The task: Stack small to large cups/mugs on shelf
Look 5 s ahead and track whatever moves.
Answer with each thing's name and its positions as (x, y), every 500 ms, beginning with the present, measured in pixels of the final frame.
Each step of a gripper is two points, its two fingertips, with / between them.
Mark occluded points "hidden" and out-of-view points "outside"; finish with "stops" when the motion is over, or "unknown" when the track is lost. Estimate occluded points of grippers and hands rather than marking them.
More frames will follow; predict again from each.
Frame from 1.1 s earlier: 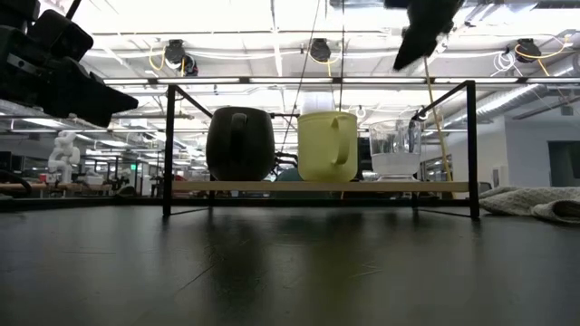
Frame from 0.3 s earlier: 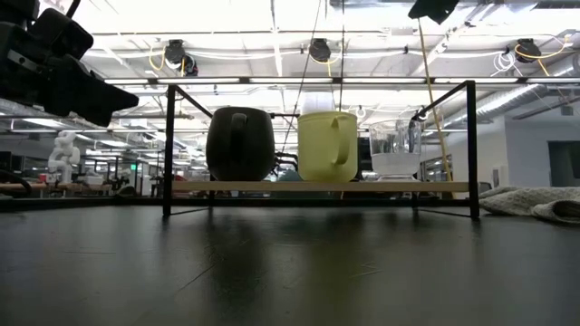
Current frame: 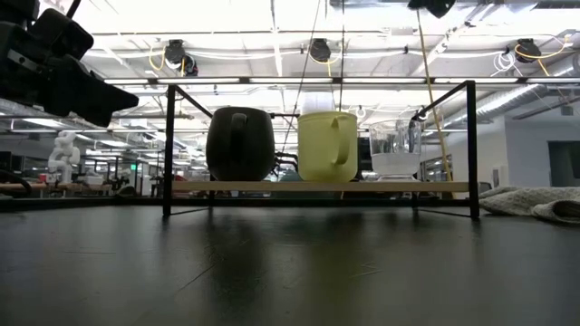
left gripper: (138, 103)/(107, 126) (138, 103)/(107, 126) (138, 102)/(107, 126) (146, 99)/(106, 121) (151, 99)/(113, 122) (156, 99)/(121, 124) stops
right gripper: (408, 7)/(439, 17) (430, 18)/(459, 43) (449, 19)/(463, 68) (455, 55)/(465, 98) (451, 77)/(465, 111) (446, 76)/(464, 113) stops

